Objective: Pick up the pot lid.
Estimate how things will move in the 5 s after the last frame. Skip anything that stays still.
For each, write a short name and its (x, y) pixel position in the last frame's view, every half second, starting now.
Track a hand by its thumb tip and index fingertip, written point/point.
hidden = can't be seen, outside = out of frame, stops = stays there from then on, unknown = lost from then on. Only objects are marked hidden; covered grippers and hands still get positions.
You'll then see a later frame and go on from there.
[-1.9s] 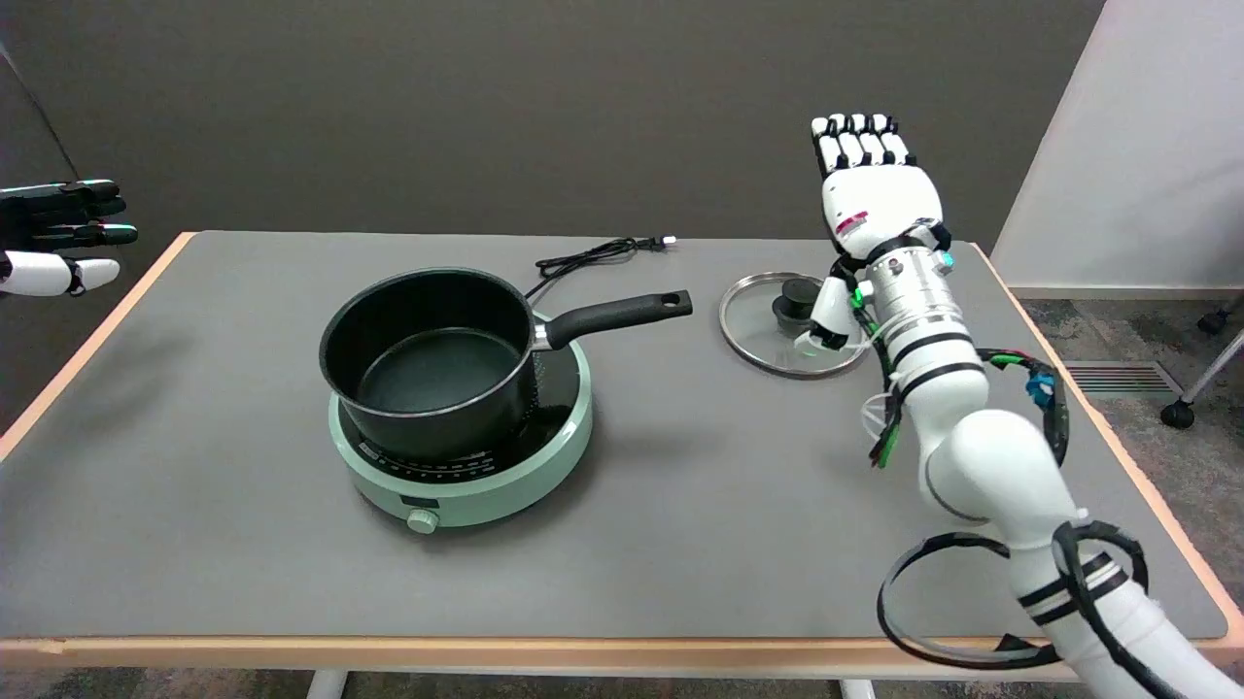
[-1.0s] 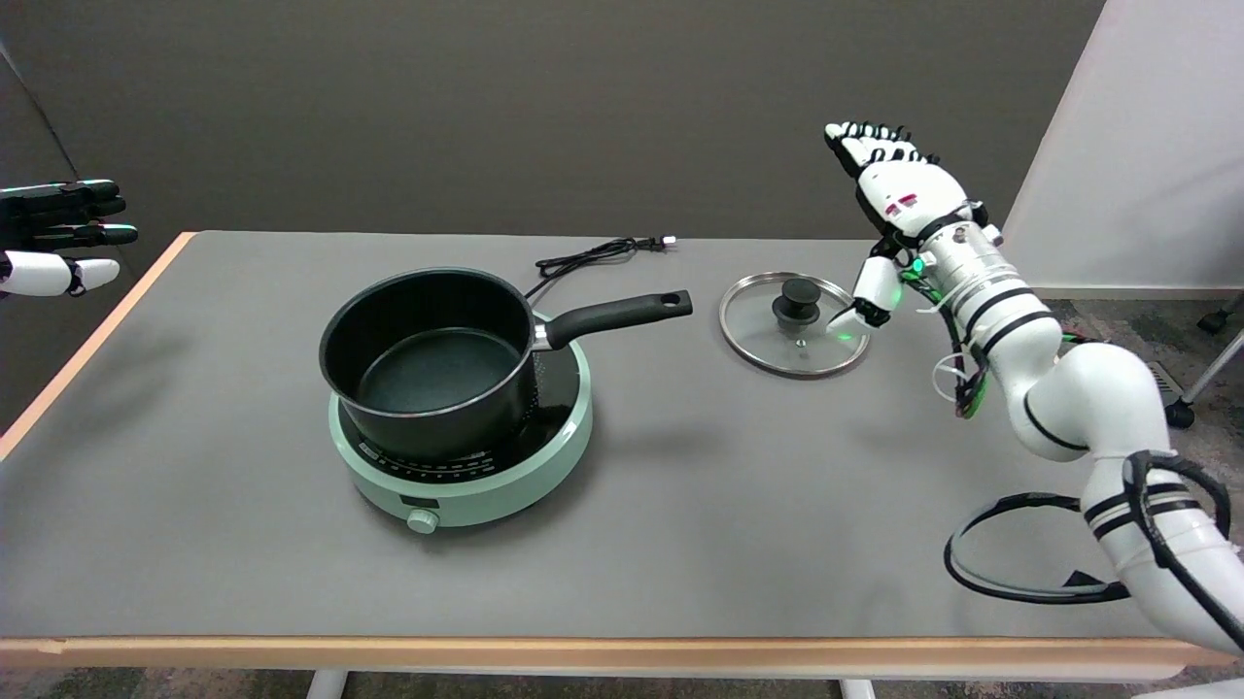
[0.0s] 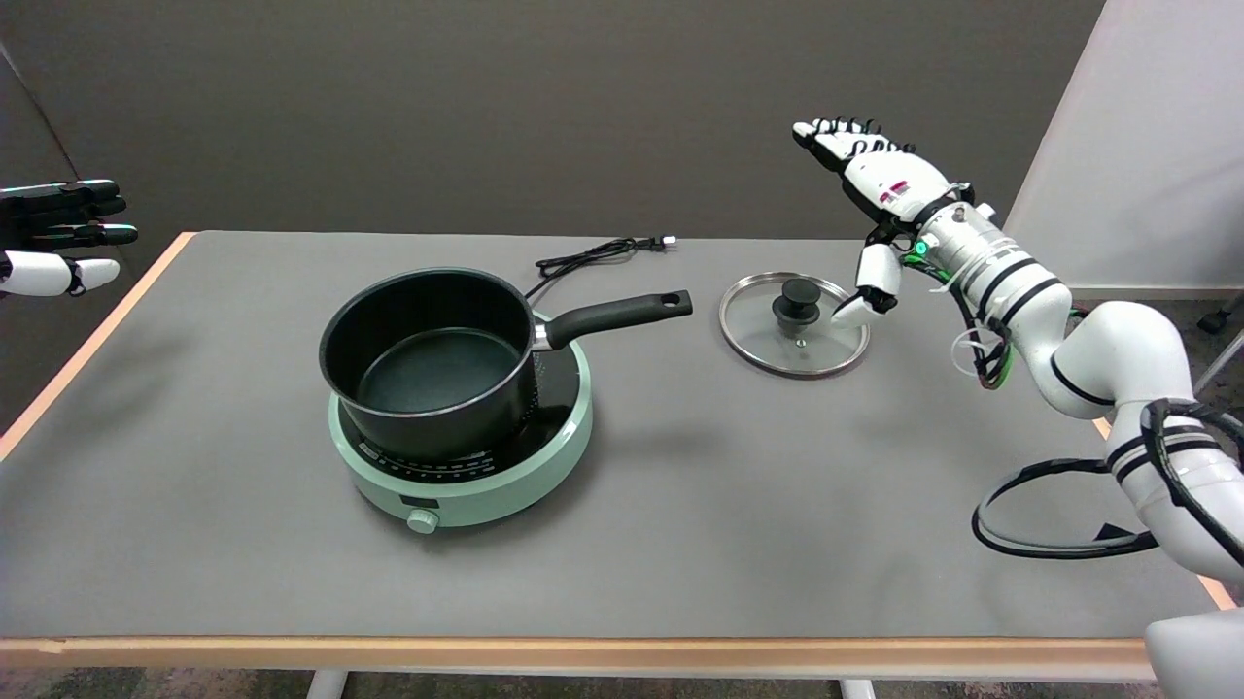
right robot hand: (834, 318)/(797, 130) (840, 313)/(803, 126) (807, 225)/(807, 200) (793, 248)/(788, 210) (777, 272)/(773, 225) (770, 295)/(767, 244) (780, 309)/(772, 256) (788, 314)/(778, 266) (791, 316)/(784, 274) (790, 318)/(785, 285) (786, 317)/(784, 292)

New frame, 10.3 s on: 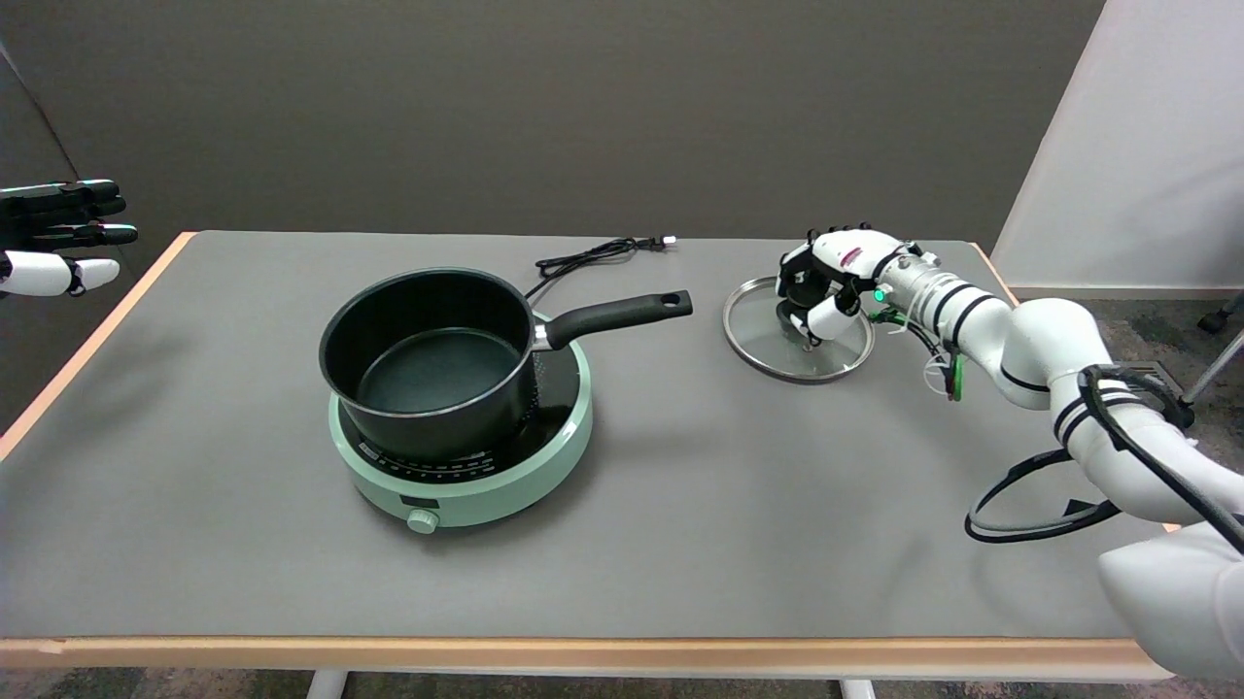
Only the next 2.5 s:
glass pot lid: (799, 326) (799, 328) (796, 324) (794, 321) (791, 317) (764, 289)
right robot hand: (793, 318)/(781, 295) (793, 318)/(778, 297) (792, 317)/(776, 293) (792, 316)/(774, 290) (791, 315)/(772, 286) (768, 293)/(744, 260)

